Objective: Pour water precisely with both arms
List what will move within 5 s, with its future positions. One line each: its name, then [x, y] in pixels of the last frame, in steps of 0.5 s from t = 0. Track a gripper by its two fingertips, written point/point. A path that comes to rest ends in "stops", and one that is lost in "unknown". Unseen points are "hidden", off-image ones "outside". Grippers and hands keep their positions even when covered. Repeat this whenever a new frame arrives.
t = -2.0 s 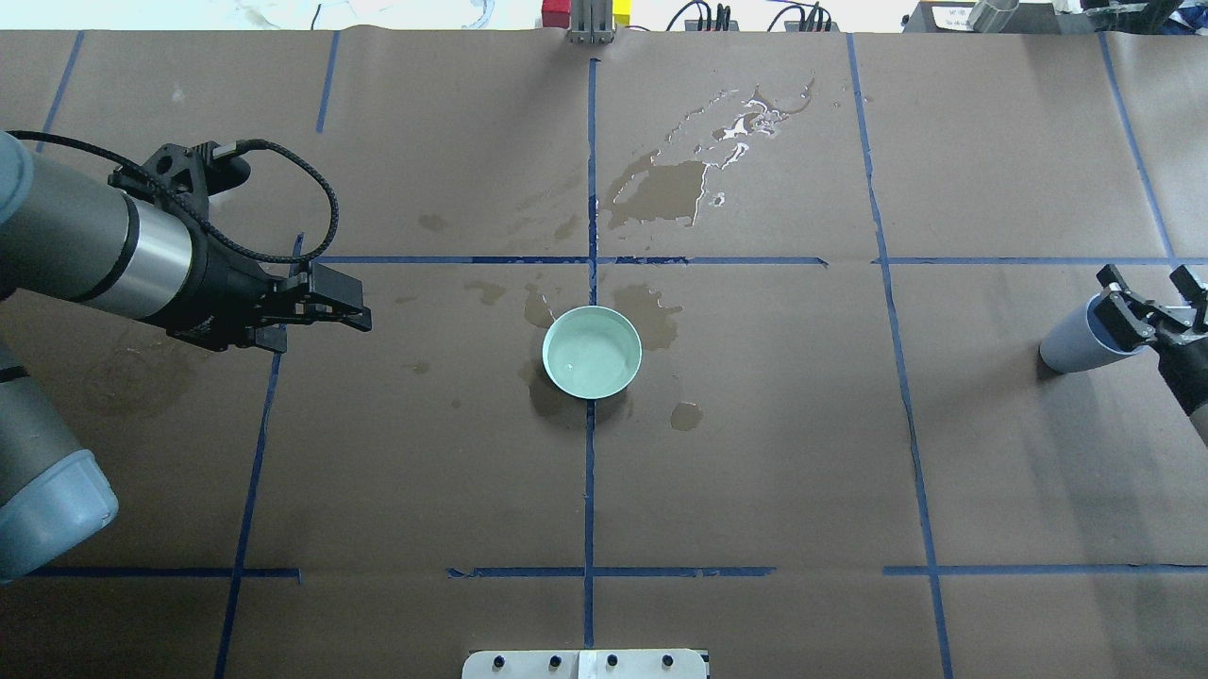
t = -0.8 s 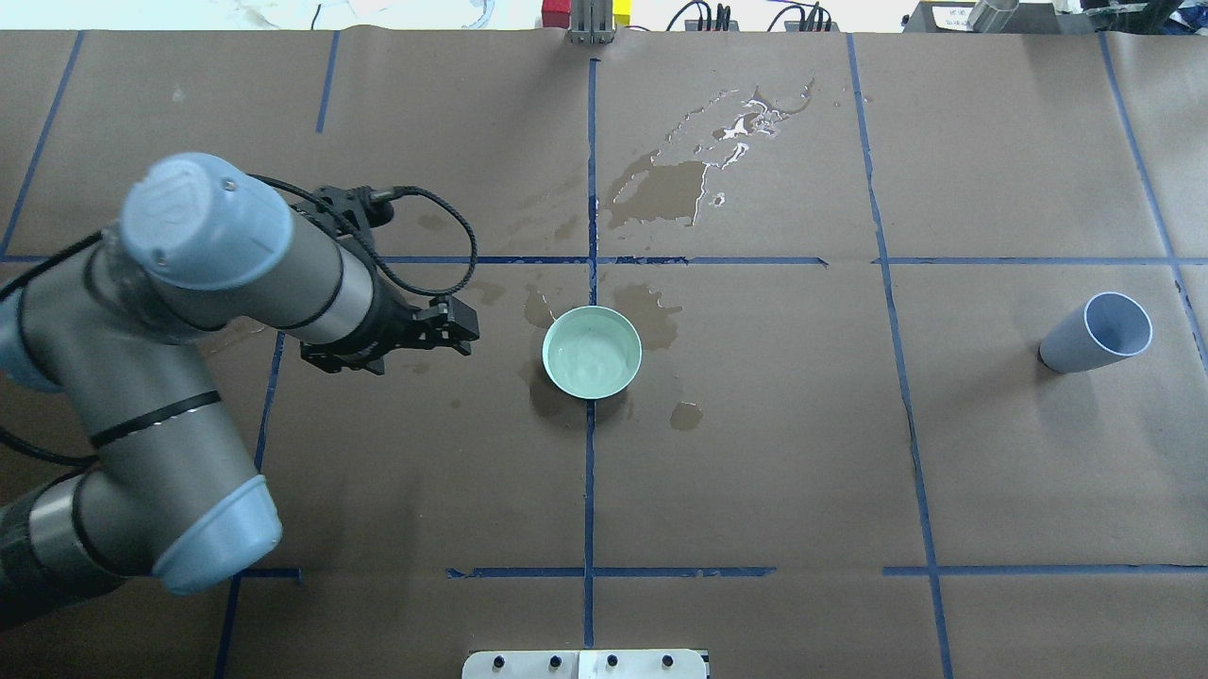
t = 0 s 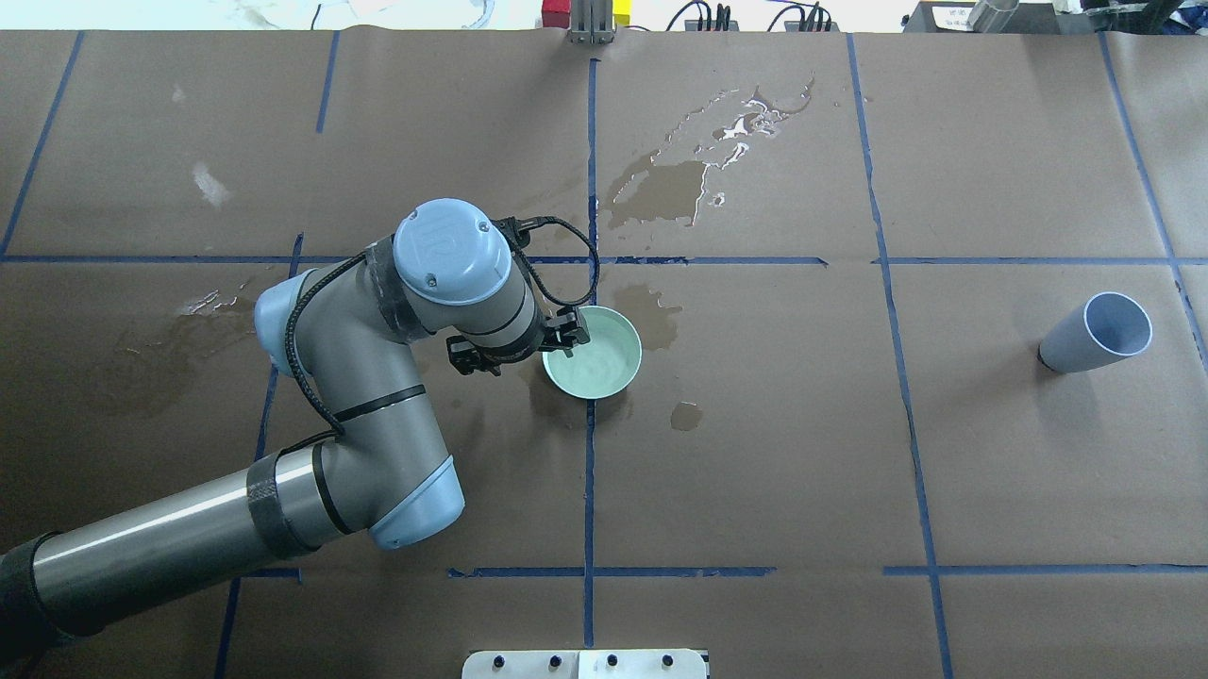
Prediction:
pale green bowl: [591, 353] [591, 353] [591, 353] [592, 353] [594, 357] [583, 347] [539, 342] [467, 338] [376, 333] [294, 328] [228, 326]
robot's left gripper: [498, 368]/[564, 351] [513, 370]/[565, 356] [521, 375]/[567, 363] [535, 383]/[565, 376] [552, 379]/[554, 378] [541, 363]/[544, 363] [497, 357]/[499, 357] [428, 351]/[431, 351] [342, 347]/[345, 347] [260, 344]/[263, 343] [194, 341]/[197, 341]

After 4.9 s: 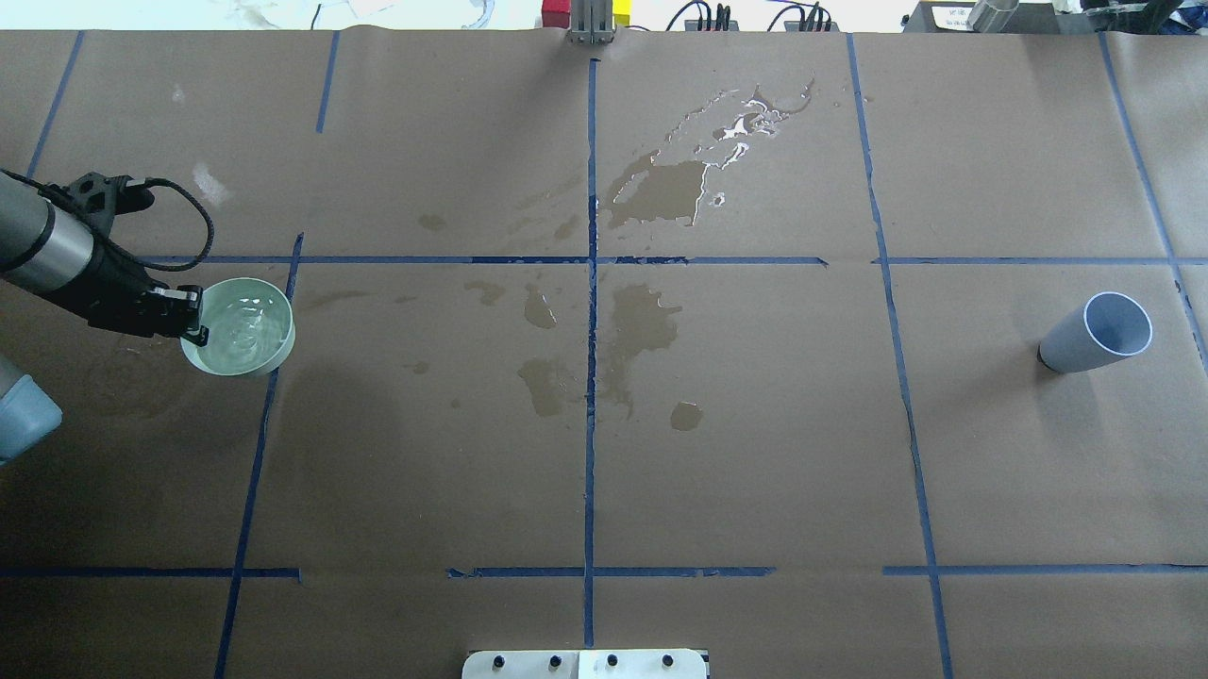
pale green bowl: [238, 326] [188, 326] [150, 330] [131, 334] [112, 341] [107, 346] stops
robot's left gripper: [206, 341]/[209, 341] [156, 339]/[158, 339] [120, 340]/[122, 340] [102, 344]/[104, 344] [85, 350]/[87, 350] [77, 358]/[79, 358] [69, 363]/[78, 362] [38, 354]/[82, 348] [6, 321]/[55, 312] outside outside

